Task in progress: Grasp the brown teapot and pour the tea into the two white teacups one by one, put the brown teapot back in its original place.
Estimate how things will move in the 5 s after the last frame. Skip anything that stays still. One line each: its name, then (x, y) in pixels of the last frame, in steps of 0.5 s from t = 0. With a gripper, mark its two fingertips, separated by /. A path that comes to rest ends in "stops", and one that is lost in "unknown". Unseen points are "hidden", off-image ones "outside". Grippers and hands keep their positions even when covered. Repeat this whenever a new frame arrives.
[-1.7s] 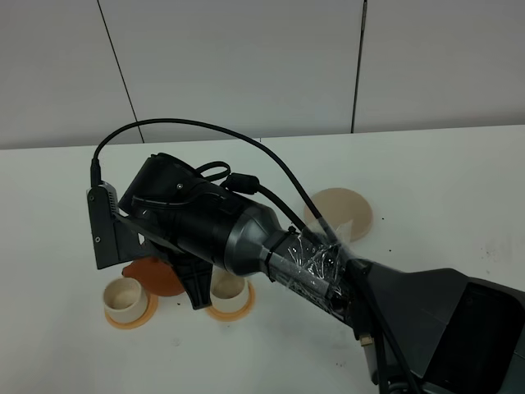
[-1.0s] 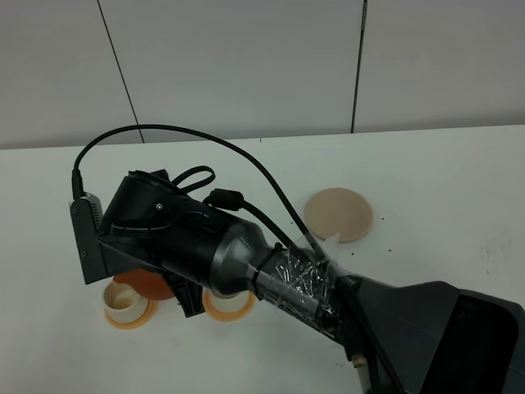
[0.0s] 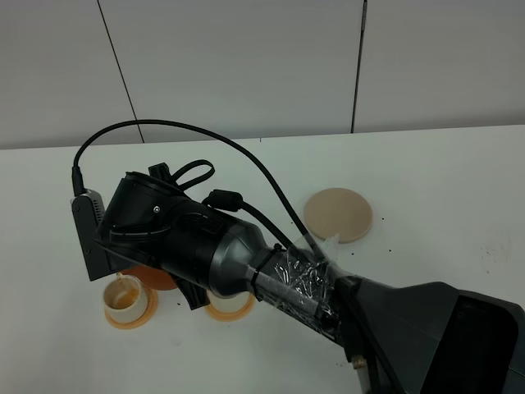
brown teapot: (155, 262) (157, 268) (160, 275) hidden hidden hidden hidden hidden hidden (166, 263) (166, 263)
black robot gripper: (194, 259)/(190, 249) (196, 262)/(193, 252) (199, 266)/(195, 256) (199, 258)/(195, 248) (201, 256)/(197, 246) (201, 255)/(197, 246) (202, 254)/(198, 245) (202, 253)/(198, 244) (202, 251)/(197, 241) stops

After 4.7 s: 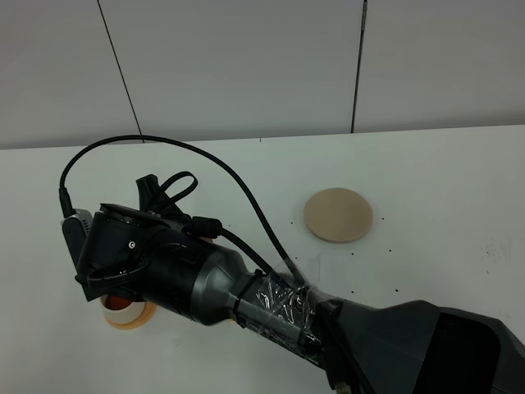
brown teapot: (166, 263) (166, 263) (166, 263) (165, 263) (160, 266) (151, 273) (158, 271) (151, 264) (141, 266) (154, 254) (211, 227)
black robot gripper: (202, 249)/(197, 239) (202, 249)/(197, 239) (202, 249)/(197, 239) (201, 249)/(196, 239) (196, 256)/(192, 246) (189, 273)/(186, 263) (195, 276)/(193, 266) (191, 271)/(189, 261) (183, 270)/(182, 260) (193, 259)/(193, 249) (249, 234)/(249, 224)

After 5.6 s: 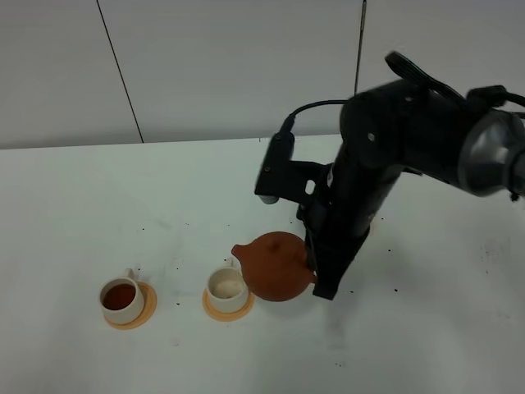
brown teapot: (276, 266) (275, 277) (277, 286) (278, 289) (278, 291) (287, 294) (285, 271) (282, 263) (279, 269) (275, 261) (272, 251)
black robot gripper: (314, 280)/(315, 270) (314, 293)/(315, 283) (316, 302)/(317, 292) (317, 305)/(318, 295) (316, 305)/(317, 295) (325, 305)/(326, 295) (325, 277)/(325, 267) (322, 264)/(321, 254) (318, 267)/(317, 257) (315, 258)/(313, 248) (312, 246)/(310, 237)

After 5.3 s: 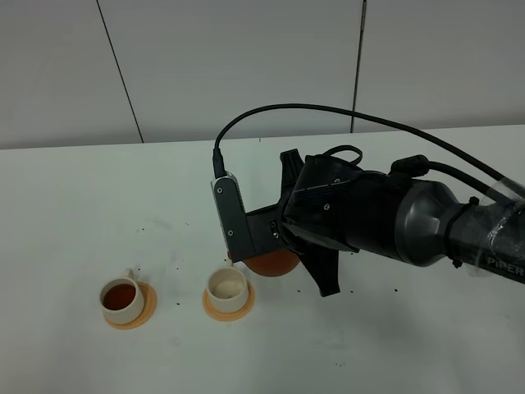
black robot gripper: (311, 240)/(308, 230) (312, 239)/(309, 229) (313, 237)/(309, 228) (313, 236)/(309, 227) (309, 232)/(304, 223) (306, 229)/(301, 220) (304, 225)/(299, 216) (303, 222)/(298, 213) stops

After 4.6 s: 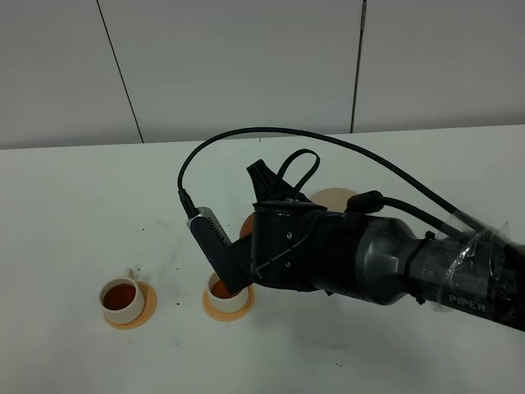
brown teapot: (269, 243) (269, 243) (270, 244) (270, 244) (270, 243) (268, 240) (267, 236) (265, 240) (263, 243) (263, 248) (263, 255)
black robot gripper: (301, 220)/(296, 211) (301, 220)/(296, 211) (302, 221)/(297, 212) (302, 221)/(297, 212) (302, 220)/(297, 211) (300, 217)/(295, 208) (299, 213)/(294, 204) (296, 216)/(291, 207) (295, 221)/(290, 212) (298, 233)/(293, 223) (301, 246)/(297, 236)

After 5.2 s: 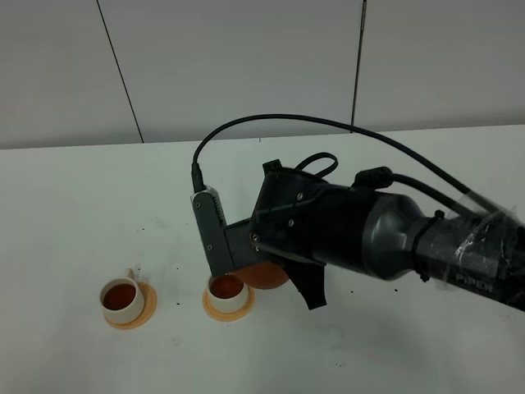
brown teapot: (262, 256) (262, 250) (248, 258) (245, 257) (270, 224) (313, 178) (337, 166) (341, 178) (340, 192) (340, 199) (340, 202)
black robot gripper: (301, 250)/(298, 240) (302, 254)/(301, 244) (292, 263)/(291, 253) (289, 262)/(289, 252) (313, 232)/(312, 222) (352, 189)/(351, 180) (372, 179)/(372, 170) (374, 192)/(375, 183) (372, 207)/(373, 198) (372, 215)/(373, 205) (372, 219)/(373, 209)

